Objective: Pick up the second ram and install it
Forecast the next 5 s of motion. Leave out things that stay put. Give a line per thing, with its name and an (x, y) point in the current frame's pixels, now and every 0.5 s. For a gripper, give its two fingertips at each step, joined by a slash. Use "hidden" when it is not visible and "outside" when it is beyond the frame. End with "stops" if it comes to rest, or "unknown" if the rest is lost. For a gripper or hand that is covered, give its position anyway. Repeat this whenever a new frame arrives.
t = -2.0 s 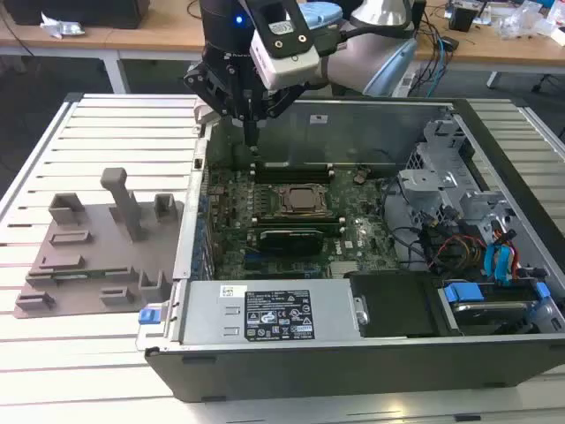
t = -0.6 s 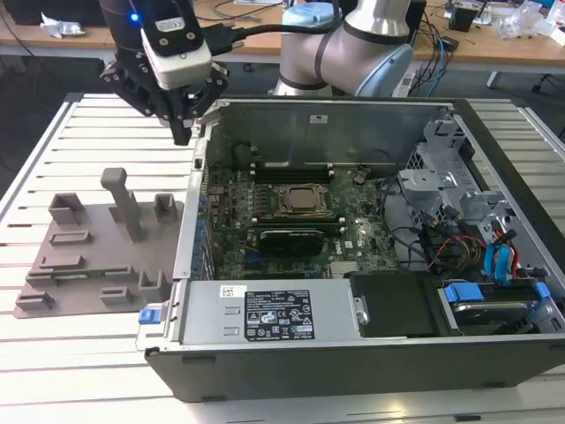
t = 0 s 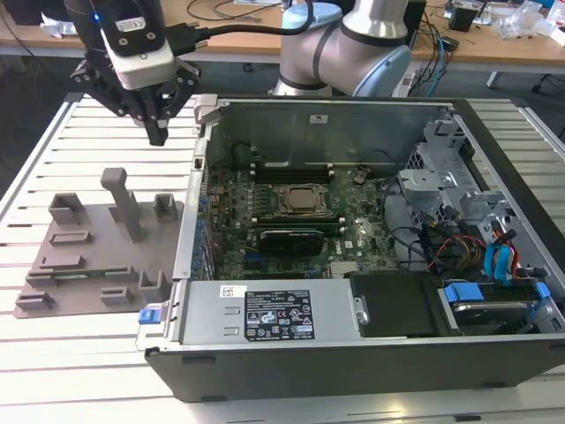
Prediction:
gripper: (160, 142)/(160, 142) (144, 142)/(144, 142) (126, 142)/(126, 142) (109, 142)/(109, 142) (91, 143)/(91, 143) (74, 143)/(74, 143) (71, 143)/(71, 143) (67, 147)/(67, 147) (60, 151)/(60, 151) (51, 156)/(50, 156) (44, 159)/(44, 159)

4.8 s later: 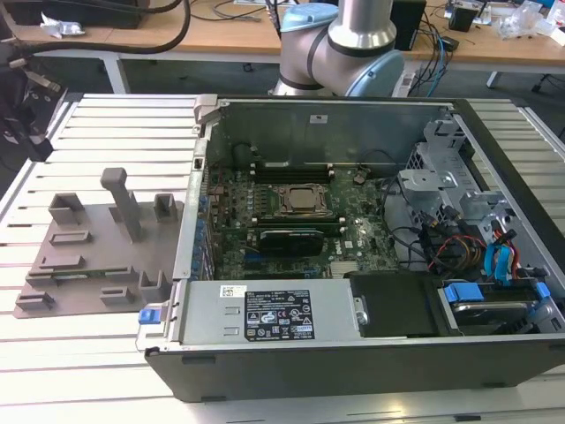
gripper: (47, 157)/(47, 157) (41, 160)/(41, 160) (36, 164)/(36, 164) (26, 173)/(26, 173) (23, 184)/(23, 184) stops

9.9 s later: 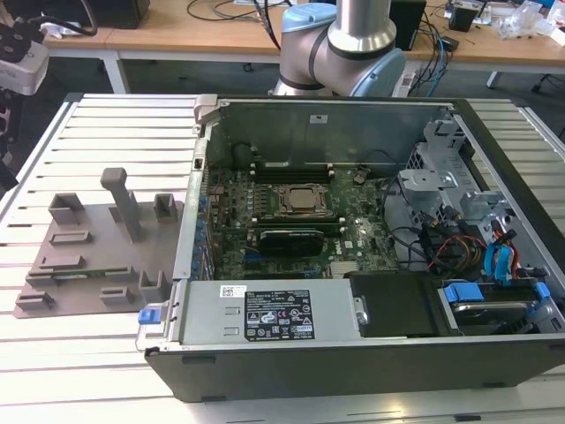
gripper: (13, 185)/(13, 185) (12, 185)/(12, 185) (11, 186)/(11, 186) (11, 186)/(11, 186) (10, 186)/(10, 187) (9, 187)/(9, 187) (9, 187)/(9, 187) (12, 184)/(8, 191) (13, 181)/(6, 194) (20, 187)/(13, 200) (27, 196)/(20, 209)

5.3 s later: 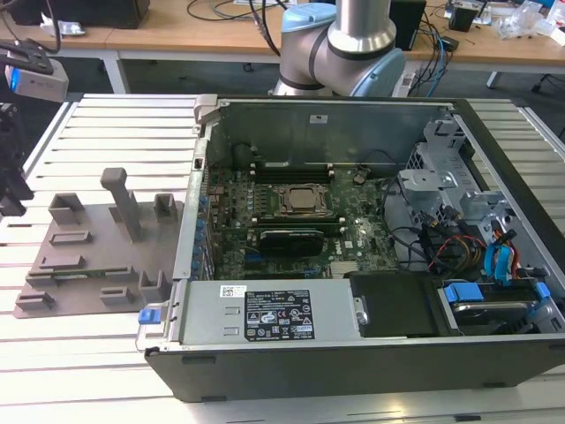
gripper: (29, 199)/(23, 212) (33, 204)/(26, 217) (35, 208)/(29, 221) (38, 212)/(32, 225) (41, 216)/(36, 229) (44, 221)/(39, 233) (47, 224)/(41, 237) (50, 228)/(45, 241) (53, 232)/(48, 245) (56, 237)/(51, 249) (62, 245)/(57, 257)

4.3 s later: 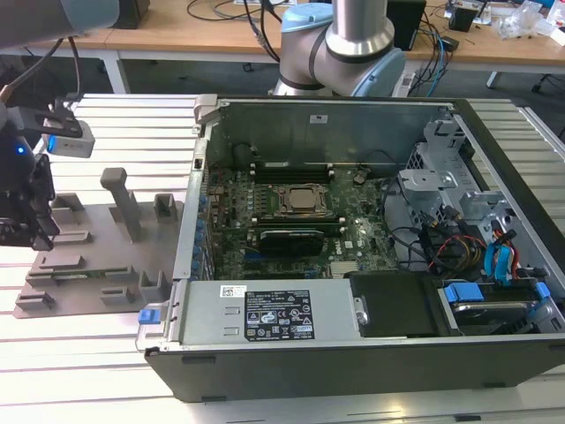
green RAM stick: (79, 275) (79, 275) (79, 275) (79, 275) (79, 275) (79, 275) (79, 275) (79, 275) (78, 273) (76, 270) (71, 264)
gripper: (55, 235)/(50, 248) (58, 240)/(53, 252) (70, 250)/(66, 262) (75, 258)/(71, 271) (85, 266)/(81, 279) (87, 269)/(83, 281) (85, 273)/(84, 275) (85, 273)/(84, 275) (85, 273)/(84, 275) (81, 267)/(80, 269) (77, 262)/(77, 264)

